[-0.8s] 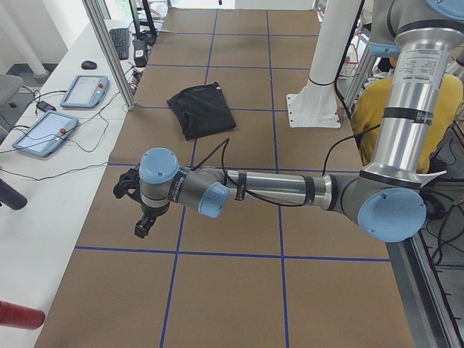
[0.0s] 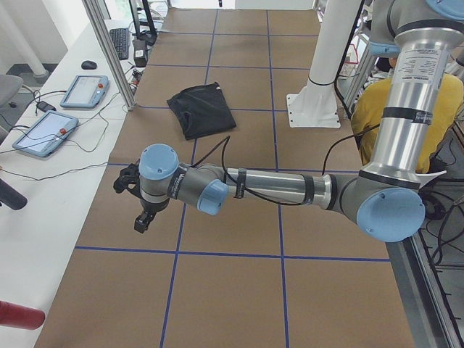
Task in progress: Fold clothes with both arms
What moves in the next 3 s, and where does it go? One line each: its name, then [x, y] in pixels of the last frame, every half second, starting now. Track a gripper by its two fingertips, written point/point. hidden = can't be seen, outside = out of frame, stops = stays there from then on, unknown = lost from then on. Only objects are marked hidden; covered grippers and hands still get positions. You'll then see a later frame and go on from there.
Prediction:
robot's left gripper: [145, 227]/[161, 204] [144, 225]/[160, 203] [145, 226]/[162, 204] [148, 224]/[164, 202] [148, 223]/[165, 201] [150, 224]/[166, 202] [154, 225]/[166, 201]

